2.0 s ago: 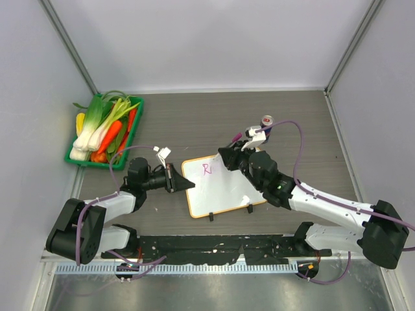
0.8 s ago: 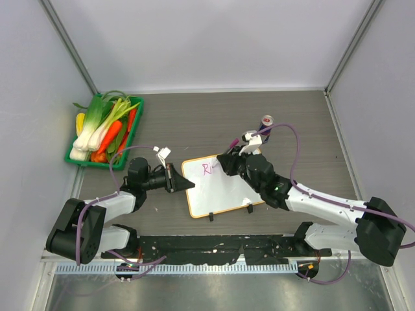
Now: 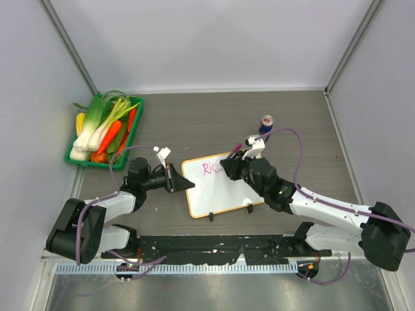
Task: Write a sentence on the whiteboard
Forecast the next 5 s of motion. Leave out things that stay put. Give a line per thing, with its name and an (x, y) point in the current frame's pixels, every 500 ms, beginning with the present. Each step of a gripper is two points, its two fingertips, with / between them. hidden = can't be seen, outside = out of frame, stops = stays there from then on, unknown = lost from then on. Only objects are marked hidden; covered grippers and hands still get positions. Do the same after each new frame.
marker pen with magenta cap: (229, 157) (226, 158) (233, 154) (233, 155) (236, 154) (237, 153) (236, 152) (235, 152) (234, 153) (234, 155) (236, 155)
robot's right gripper: (223, 161)/(225, 160) (219, 161)/(222, 161) (226, 158)/(228, 158) (226, 158)/(229, 158) (228, 157)/(230, 157) (232, 155)/(234, 155) (230, 154)/(232, 154) (228, 154)/(230, 154) (226, 156)/(228, 156) (227, 158)/(229, 158) (229, 159)/(231, 159)

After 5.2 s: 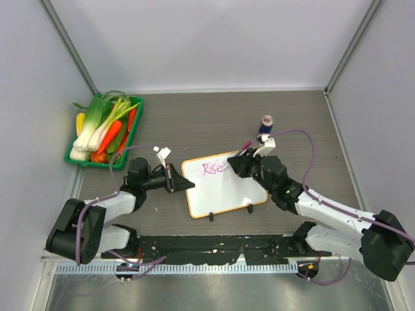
marker pen with magenta cap: (237, 155) (240, 153) (241, 153) (241, 154) (239, 159) (242, 153) stops
robot's right gripper: (230, 159)/(232, 159) (233, 156)/(236, 156) (234, 156)/(236, 156) (234, 158)/(236, 157) (232, 162)/(234, 162) (235, 155)/(237, 155) (237, 153)/(240, 153) (237, 153)/(239, 153) (238, 152)/(241, 152) (237, 153)/(239, 153) (238, 156)/(240, 156)

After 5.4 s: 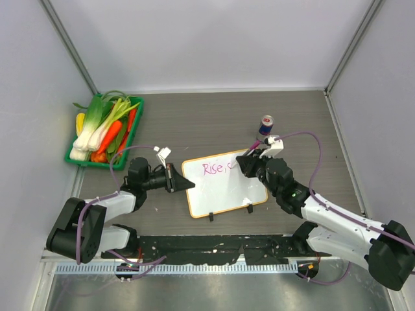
robot's right gripper: (239, 157)/(241, 157) (236, 158)/(239, 158) (240, 152)/(242, 152) (240, 147)/(242, 147) (240, 147)/(242, 147) (240, 151)/(243, 151) (240, 155)/(242, 155) (240, 157)/(242, 157) (239, 155)/(242, 155) (240, 153)/(242, 153) (242, 150)/(244, 150)

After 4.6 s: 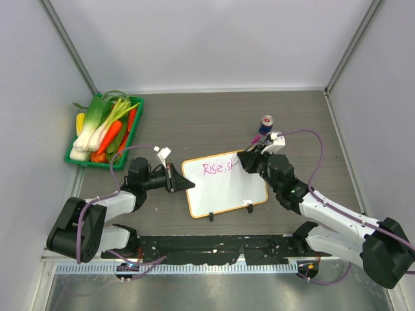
marker pen with magenta cap: (246, 150) (248, 148) (251, 149) (252, 152) (255, 149) (253, 147) (253, 147) (252, 148) (253, 153) (253, 148) (254, 146)
robot's right gripper: (240, 153)/(242, 153) (242, 150)/(245, 150) (244, 152)/(247, 152) (245, 156)/(248, 156) (248, 150)/(250, 150) (246, 149)/(249, 149) (246, 150)/(248, 150) (246, 151)/(248, 151) (247, 156)/(249, 156) (247, 153)/(249, 153) (246, 149)/(248, 149)

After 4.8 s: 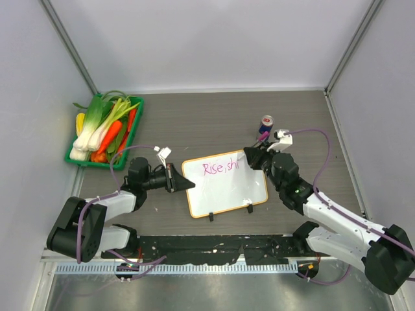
marker pen with magenta cap: (253, 146) (255, 145) (257, 145) (256, 146) (255, 147) (255, 150) (255, 152) (256, 151) (257, 149) (258, 149) (259, 153)
robot's right gripper: (246, 148)/(249, 149) (246, 148)/(249, 148) (251, 146)/(253, 146) (250, 148)/(252, 148) (249, 150)/(252, 150) (249, 152)/(252, 152) (249, 155)/(251, 155) (249, 153)/(251, 153) (251, 151)/(253, 151) (253, 150)/(255, 151) (253, 155)/(255, 155)

